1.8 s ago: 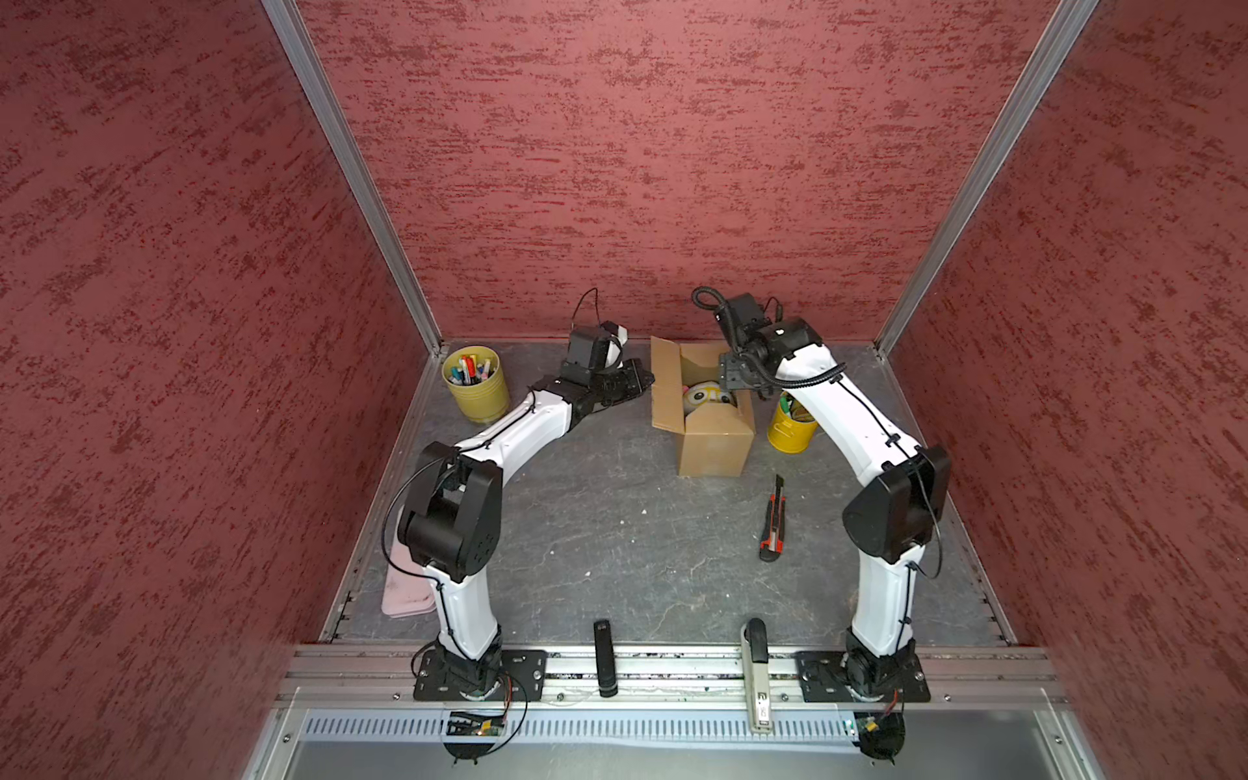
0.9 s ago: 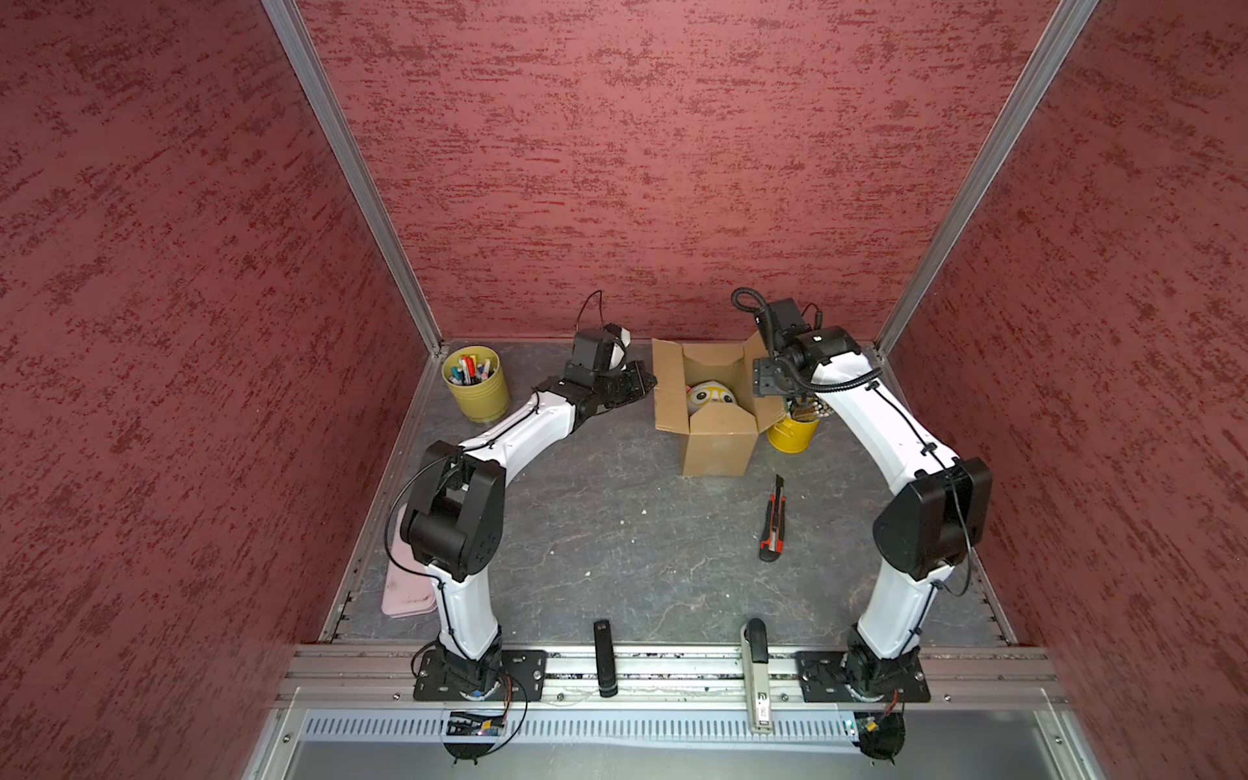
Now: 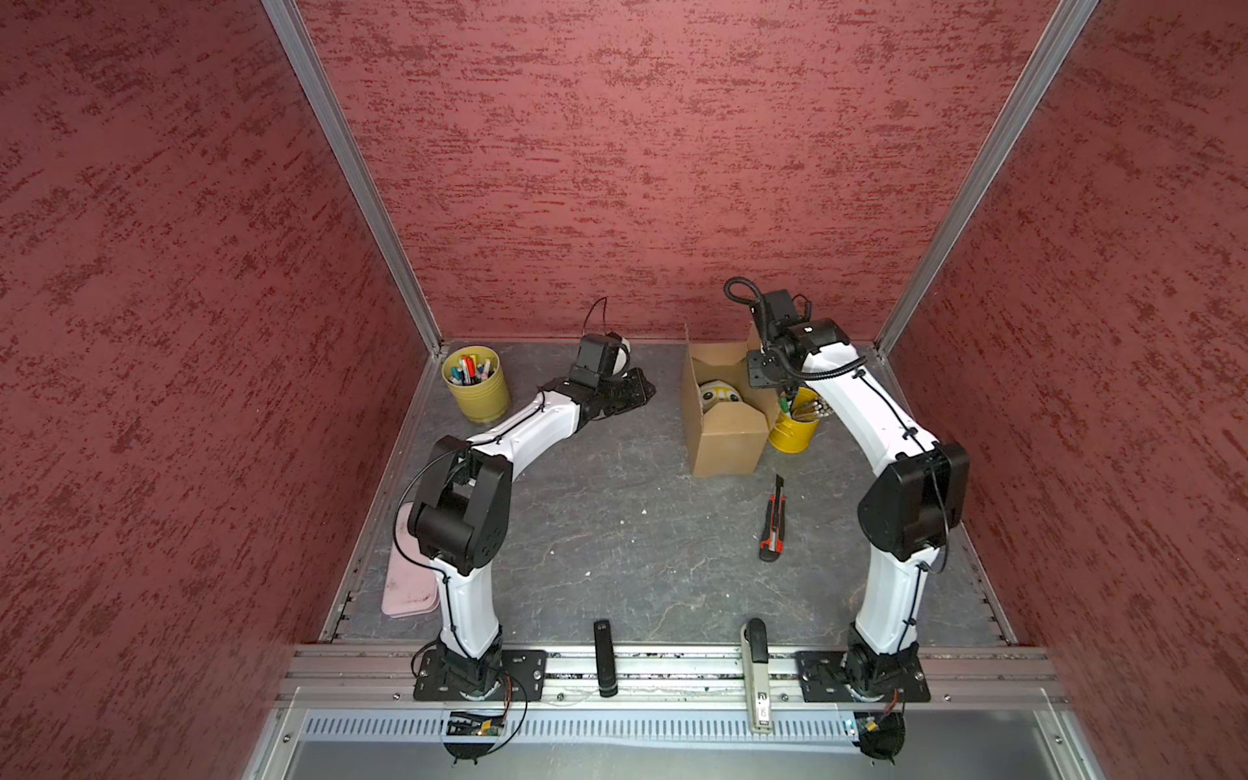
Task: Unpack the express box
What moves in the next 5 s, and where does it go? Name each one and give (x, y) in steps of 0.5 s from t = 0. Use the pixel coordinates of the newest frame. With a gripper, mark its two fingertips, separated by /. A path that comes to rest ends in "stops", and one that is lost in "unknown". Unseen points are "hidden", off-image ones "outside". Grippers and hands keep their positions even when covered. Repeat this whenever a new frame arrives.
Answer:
cardboard box: (727, 406) (709, 414) (676, 441) (658, 456) (657, 456) (657, 456) (659, 456) (660, 454) (660, 454) (663, 452) (673, 454)
colorful plush toy: (721, 400) (705, 411) (672, 438) (654, 452) (653, 454) (653, 454) (653, 453) (656, 450) (660, 448) stops
robot's left gripper: (650, 391)/(655, 389) (631, 375)/(654, 367) (622, 411)/(658, 406) (593, 447)/(632, 444) (580, 459)/(618, 456) (571, 462)/(607, 457) (568, 471)/(601, 463) (582, 472)/(611, 462) (592, 466)/(621, 456) (602, 467)/(630, 456) (596, 457)/(626, 446)
robot's right gripper: (764, 375)/(782, 373) (748, 382)/(750, 382) (704, 418)/(706, 418) (693, 428)/(694, 428) (695, 430)/(703, 431) (705, 424)/(720, 425) (713, 433)/(727, 434) (706, 433)/(721, 434) (698, 447)/(718, 448) (695, 451)/(714, 453) (710, 424)/(733, 426)

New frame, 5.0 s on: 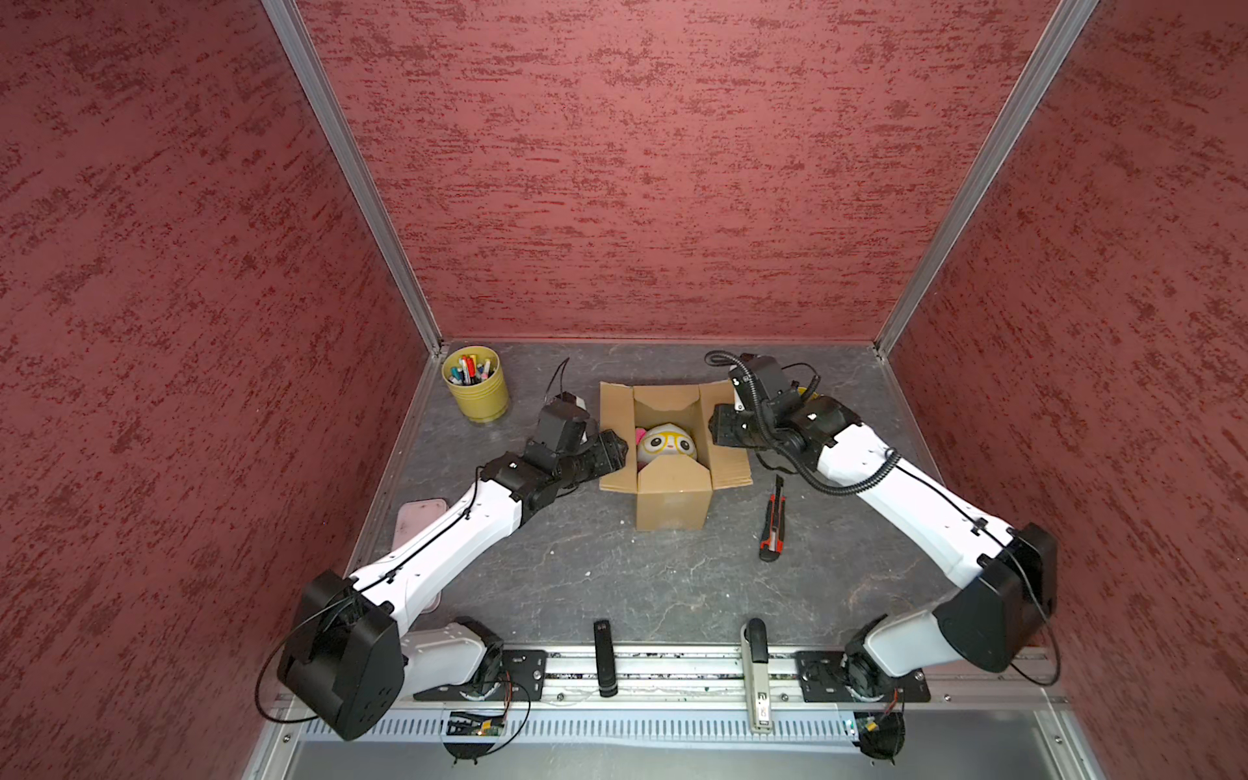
cardboard box: (673, 454) (673, 454) (672, 454) (671, 454) (671, 454) (671, 454) (675, 449) (672, 450) (645, 463) (619, 461) (610, 460)
robot's left gripper: (596, 457)/(626, 446) (606, 419)/(640, 413) (614, 429)/(653, 428) (611, 441)/(650, 441) (626, 447)/(645, 446) (637, 446)/(639, 446) (629, 451)/(630, 451) (616, 454)/(618, 454) (574, 490)/(576, 489) (575, 512)/(595, 486) (562, 507)/(600, 462)
robot's right gripper: (710, 424)/(733, 426) (702, 418)/(727, 419) (693, 434)/(721, 434) (695, 438)/(715, 438) (700, 439)/(705, 439) (701, 439)/(704, 439) (689, 429)/(719, 428) (707, 402)/(745, 401) (712, 427)/(753, 423) (732, 433)/(777, 428) (730, 434)/(773, 431)

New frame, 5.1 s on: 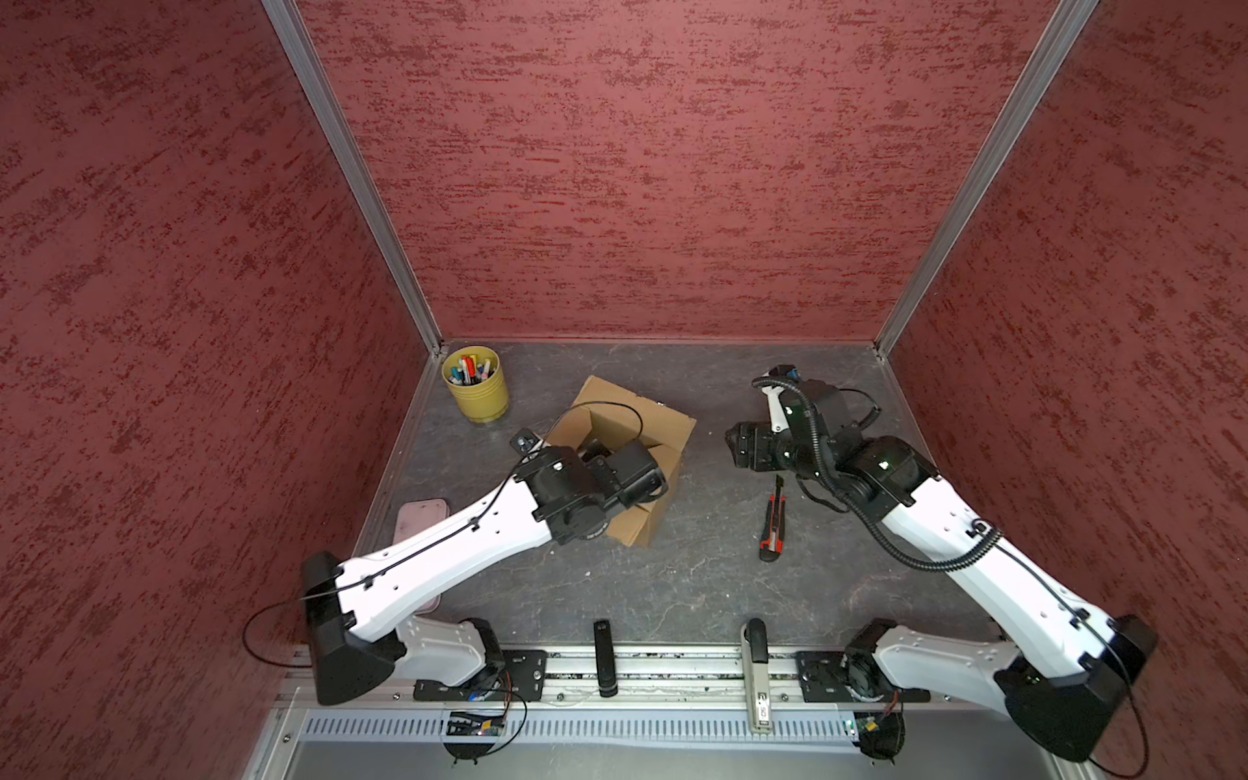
robot's left gripper: (551, 501)/(594, 459) (521, 452)/(577, 440) (561, 446)/(611, 462) (556, 428)/(604, 448) (543, 427)/(592, 447) (520, 417)/(572, 434) (557, 431)/(604, 453) (532, 417)/(580, 438) (492, 415)/(544, 426) (514, 428)/(544, 431) (527, 418)/(564, 421)
robot's right gripper: (725, 437)/(767, 435) (663, 453)/(708, 452) (660, 454)/(706, 456) (648, 455)/(694, 457) (651, 465)/(696, 467) stops

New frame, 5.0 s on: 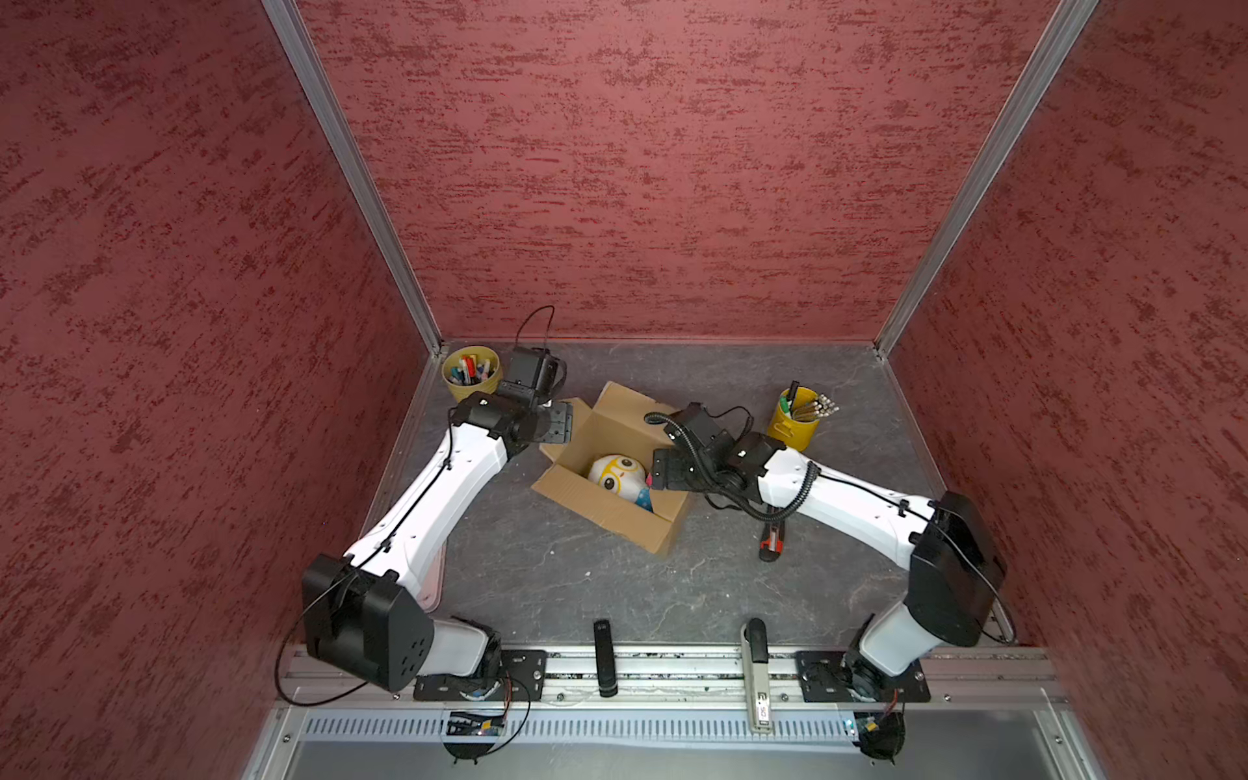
cardboard box: (618, 468) (618, 468) (619, 468) (624, 463) (628, 452) stops
colorful plush toy: (624, 482) (624, 482) (625, 482) (629, 476) (636, 464) stops
robot's left gripper: (527, 418)/(564, 421) (571, 409)/(612, 425) (563, 427)/(596, 440) (576, 441)/(584, 443) (570, 449)/(573, 449) stops
robot's right gripper: (654, 470)/(700, 473) (654, 470)/(700, 473) (655, 469)/(701, 473) (656, 470)/(703, 473) (649, 440)/(698, 442) (655, 441)/(707, 437) (651, 453)/(701, 445) (667, 441)/(718, 434) (706, 438)/(759, 434) (713, 455)/(763, 454) (719, 420)/(771, 420)

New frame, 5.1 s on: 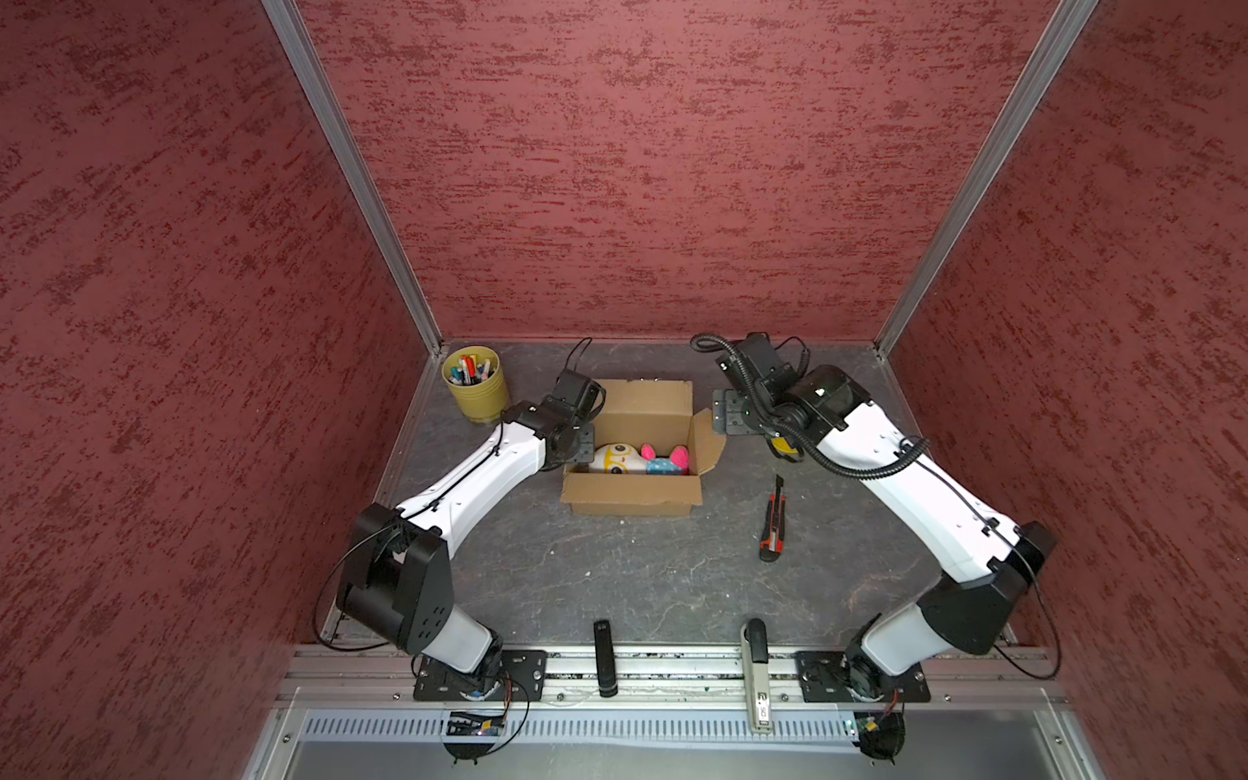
cardboard box: (636, 448) (636, 447) (636, 447) (638, 445) (642, 442) (643, 441) (647, 441) (661, 445) (676, 448) stops
colorful plush toy: (638, 460) (640, 458) (640, 458) (640, 457) (643, 454) (645, 452) (653, 452) (668, 459) (678, 464) stops
robot's left gripper: (570, 449)/(573, 449) (570, 449)/(573, 449) (571, 449)/(573, 448) (573, 447)/(576, 447) (582, 443)/(584, 443) (582, 442)/(585, 442) (589, 439)/(592, 439) (601, 435)/(603, 435) (615, 421)/(624, 424) (600, 376)/(635, 381) (577, 460)/(632, 449)
robot's right gripper: (721, 411)/(772, 409) (679, 429)/(723, 422) (679, 442)/(722, 435) (680, 448)/(719, 443) (685, 449)/(705, 447) (698, 448)/(700, 448) (688, 450)/(717, 449) (703, 434)/(746, 431) (721, 429)/(767, 424) (718, 432)/(766, 427) (724, 428)/(773, 420)

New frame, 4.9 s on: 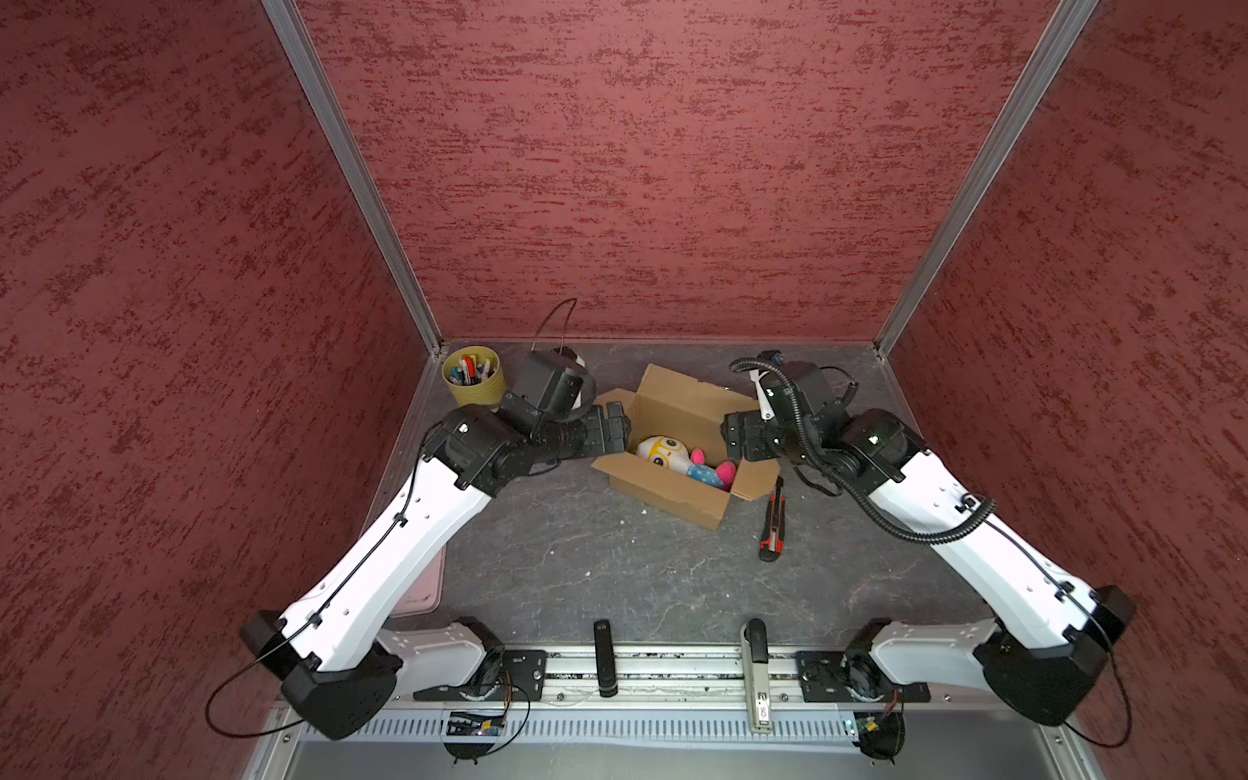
robot's left gripper: (575, 434)/(628, 426) (597, 515)/(648, 498) (637, 486)/(674, 466) (633, 465)/(648, 455) (619, 456)/(626, 451) (606, 451)/(612, 446) (609, 454)/(621, 444) stops
robot's right gripper: (724, 429)/(773, 421) (724, 429)/(774, 419) (723, 431)/(774, 418) (715, 428)/(760, 415) (702, 433)/(739, 423) (657, 450)/(693, 438) (653, 462)/(692, 448) (655, 468)/(692, 453) (659, 484)/(692, 465) (659, 491)/(690, 472) (657, 496)/(688, 478)

